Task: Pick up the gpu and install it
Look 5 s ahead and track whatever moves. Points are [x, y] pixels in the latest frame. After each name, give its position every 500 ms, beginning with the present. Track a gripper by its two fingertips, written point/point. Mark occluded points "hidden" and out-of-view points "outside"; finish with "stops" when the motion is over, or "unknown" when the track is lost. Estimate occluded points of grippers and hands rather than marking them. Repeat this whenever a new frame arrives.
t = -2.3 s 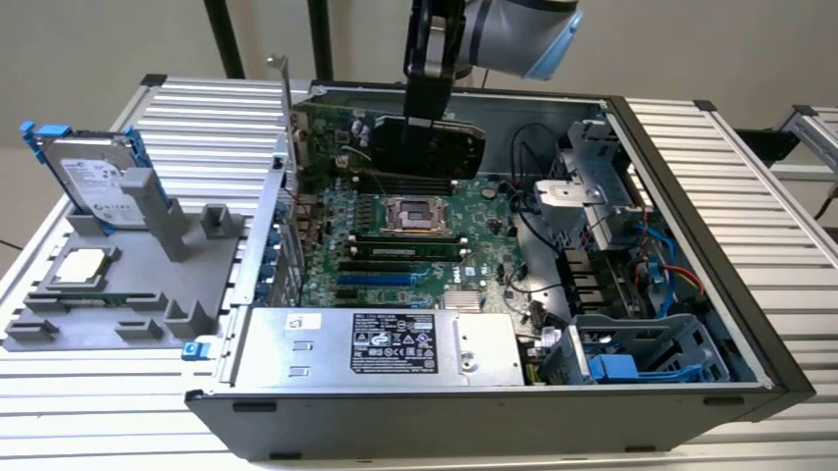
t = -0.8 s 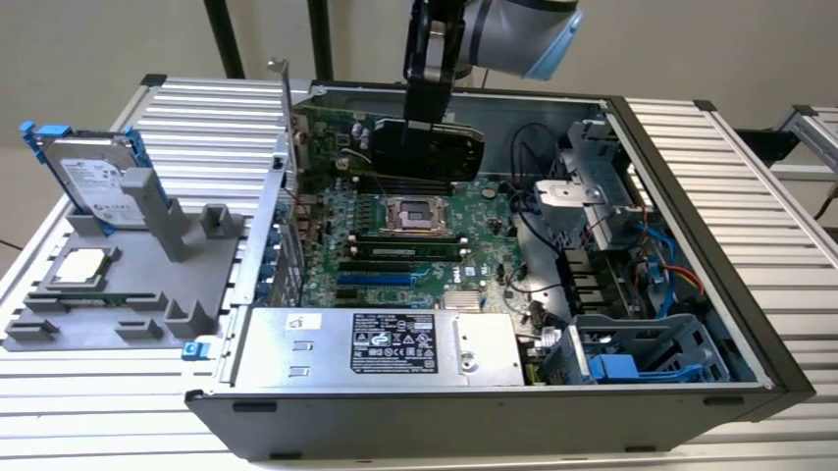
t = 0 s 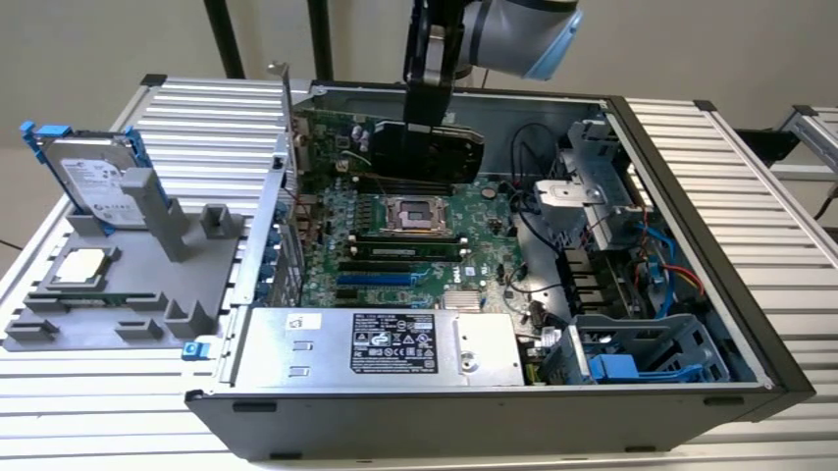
gripper: [417, 143]/[417, 143] [417, 148]/[417, 148] [417, 149]/[417, 149] [416, 150]/[416, 150] [417, 151]/[417, 151] [417, 153]/[417, 153] [419, 155]/[419, 155] stops

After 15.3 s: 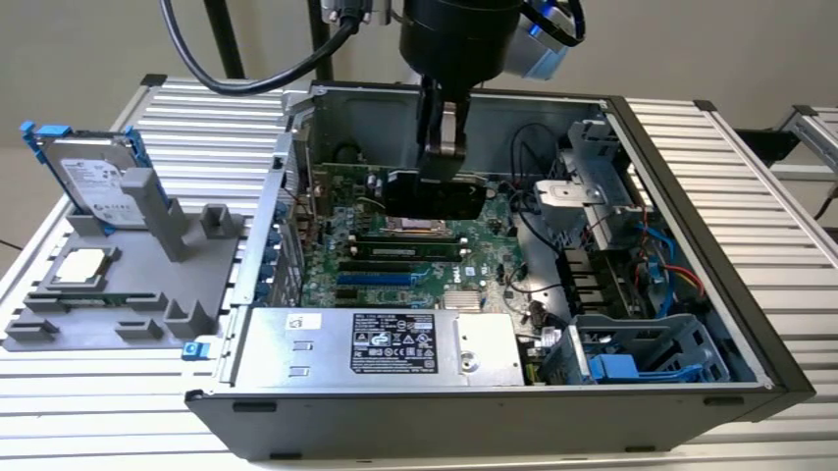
graphics card with black cooler: [393, 190] [394, 193] [396, 196] [398, 199] [400, 202] [401, 204] [401, 206] stops
gripper: [427, 188]/[427, 188] [427, 190]/[427, 190] [428, 193]/[428, 193] [430, 196]/[430, 196] [432, 199]/[432, 199] [433, 201]/[433, 201] [433, 202]/[433, 202] [433, 204]/[433, 204] stops

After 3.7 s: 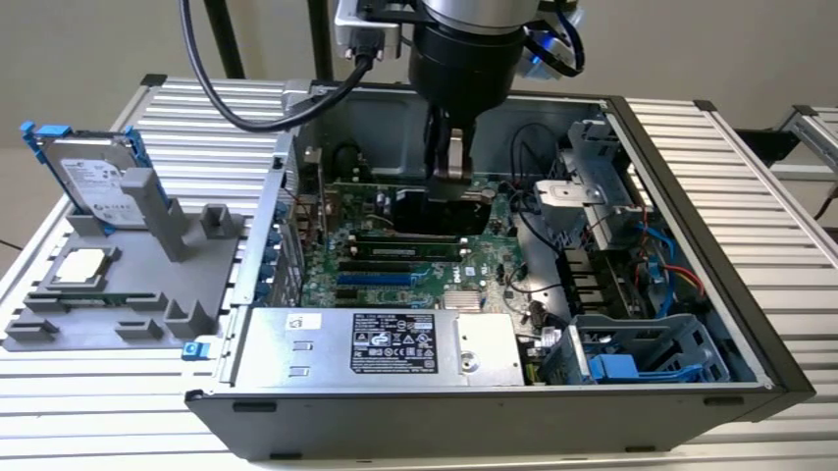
graphics card with black cooler: [401, 208] [400, 210] [400, 211] [400, 213] [399, 215] [399, 218] [399, 220] [399, 221] [398, 225] stops
gripper: [433, 205]/[433, 205] [433, 207]/[433, 207] [433, 208]/[433, 208] [433, 210]/[433, 210] [433, 212]/[433, 212] [433, 214]/[433, 214] [432, 218]/[432, 218] [432, 219]/[432, 219] [432, 222]/[432, 222] stops

